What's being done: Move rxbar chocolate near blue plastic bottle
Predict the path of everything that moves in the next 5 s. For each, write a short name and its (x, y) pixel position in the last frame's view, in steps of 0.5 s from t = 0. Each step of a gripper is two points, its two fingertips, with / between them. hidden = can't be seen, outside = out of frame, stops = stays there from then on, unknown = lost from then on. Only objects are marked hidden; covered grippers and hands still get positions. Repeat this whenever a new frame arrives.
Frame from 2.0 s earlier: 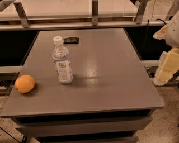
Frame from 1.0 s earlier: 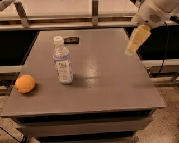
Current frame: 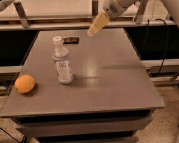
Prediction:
robot gripper: (89, 35)/(99, 16) (85, 34)/(93, 17) (76, 32)/(84, 18) (71, 32)/(79, 19) (70, 35)/(77, 22) (70, 39)/(76, 25) (69, 42)/(75, 29) (69, 46)/(74, 32) (69, 47)/(73, 35) (69, 46)/(72, 37) (69, 46)/(72, 38)

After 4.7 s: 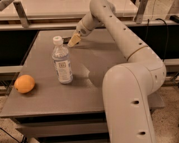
black rxbar chocolate bar: (70, 40) (70, 41) (69, 42) (70, 41) (71, 37) (76, 34) (81, 35) (82, 40) (82, 43) (85, 47) (88, 50)
robot gripper: (69, 46)/(72, 37) (69, 46)/(71, 39) (69, 46)/(71, 40) (71, 44)/(72, 39) (76, 39)/(77, 34) (82, 36)/(82, 31) (86, 37)/(87, 32) (88, 42)/(89, 35) (87, 46)/(88, 39) (89, 48)/(90, 42) (91, 51)/(91, 46)

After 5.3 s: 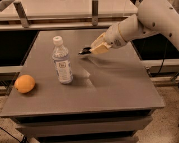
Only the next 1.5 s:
black rxbar chocolate bar: (88, 51) (87, 52) (85, 53) (83, 54)
robot gripper: (91, 52)/(91, 46) (91, 53)/(91, 48) (89, 54)/(89, 49) (88, 54)/(87, 49)

